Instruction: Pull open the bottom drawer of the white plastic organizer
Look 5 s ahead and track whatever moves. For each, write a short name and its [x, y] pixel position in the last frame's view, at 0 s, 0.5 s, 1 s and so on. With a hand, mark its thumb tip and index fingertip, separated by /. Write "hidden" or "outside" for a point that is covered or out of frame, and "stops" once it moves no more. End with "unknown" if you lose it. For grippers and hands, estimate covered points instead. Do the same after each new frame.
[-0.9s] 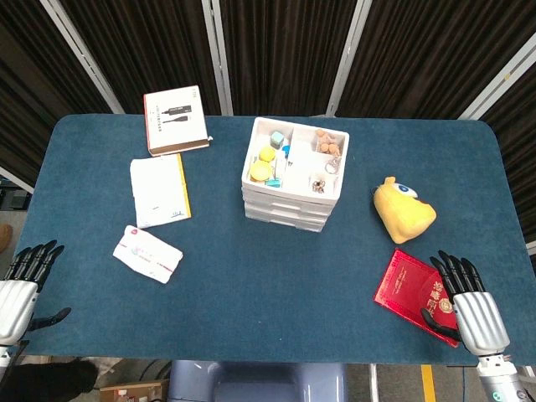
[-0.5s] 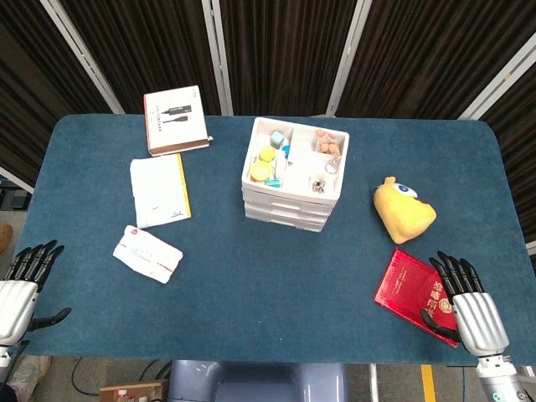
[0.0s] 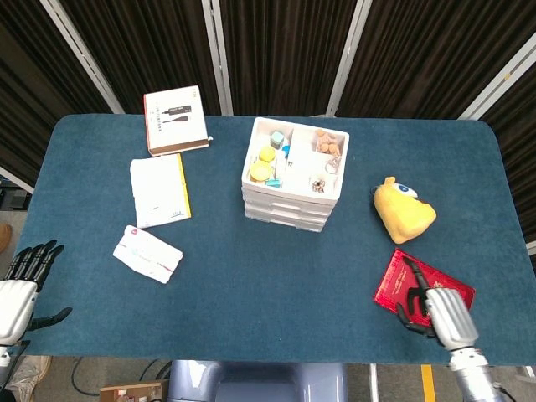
right robot hand: [398, 305]/[404, 258] [330, 297]/[322, 260] [291, 271]/[290, 240] [285, 257]/[287, 230] [279, 247]/[284, 224] [277, 242]/[280, 222] [277, 238]/[278, 221] [277, 235]/[277, 219] [277, 232]/[275, 217] [276, 233]/[273, 219] [272, 242]/[268, 227]

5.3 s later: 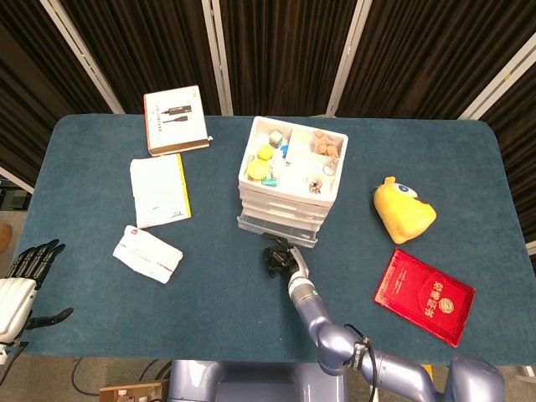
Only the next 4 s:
clear plastic bottom drawer: [282, 217] [282, 217] [282, 217] [281, 219] [278, 227] [275, 236] [273, 240] stops
white marker with blue cap: hidden hidden hidden hidden [280, 229] [274, 244] [269, 255] stops
right robot hand: [268, 250]/[264, 234] [261, 263]/[267, 239] [271, 260]/[276, 233] [290, 254]/[286, 236] [295, 262]/[284, 250] [290, 274]/[287, 252] [294, 281]/[298, 249] [328, 287]/[333, 245] [359, 297]/[367, 244]

